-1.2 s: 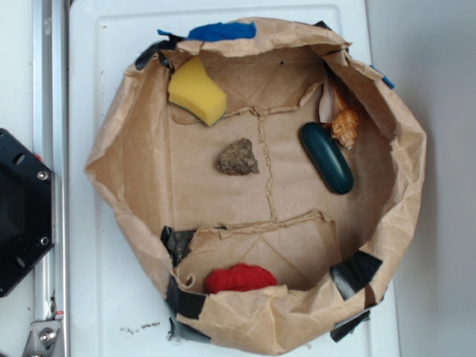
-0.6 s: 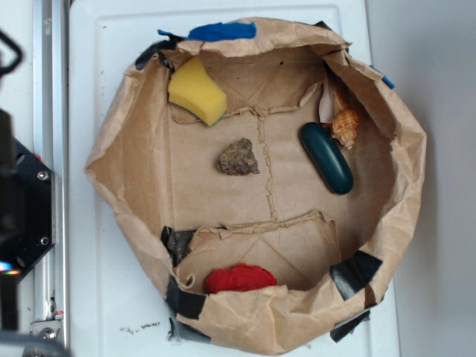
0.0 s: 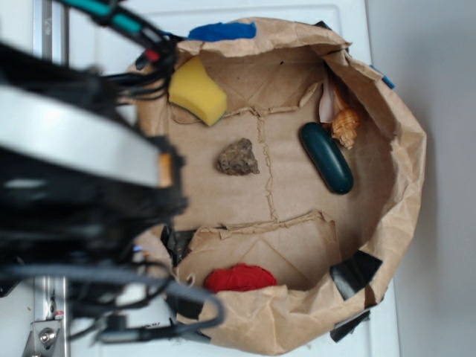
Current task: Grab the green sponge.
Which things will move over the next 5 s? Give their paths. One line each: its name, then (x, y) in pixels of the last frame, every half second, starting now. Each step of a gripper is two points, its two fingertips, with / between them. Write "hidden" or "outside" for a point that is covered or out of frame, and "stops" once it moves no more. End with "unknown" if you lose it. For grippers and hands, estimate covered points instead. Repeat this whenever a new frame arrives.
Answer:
black robot gripper: (82, 205)/(89, 138) (165, 177)/(193, 117) (190, 152)/(231, 100) (227, 123)/(268, 74) (238, 103)/(278, 60) (184, 122)/(220, 81) (177, 119)/(212, 78) (180, 110)/(215, 70) (180, 99)/(214, 60) (176, 98)/(209, 61) (180, 105)/(212, 71)

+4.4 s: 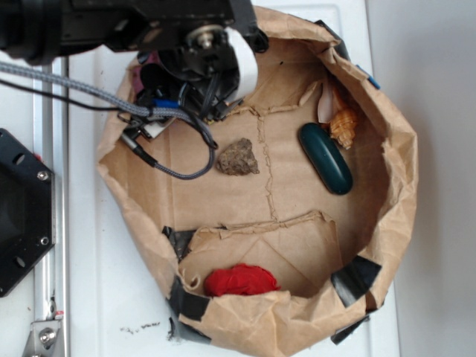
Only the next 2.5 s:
black robot gripper: (175, 97)/(208, 60) (179, 104)/(211, 69) (183, 107)/(212, 76) (191, 104)/(216, 80) (206, 105)/(234, 83) (205, 107)/(237, 89)

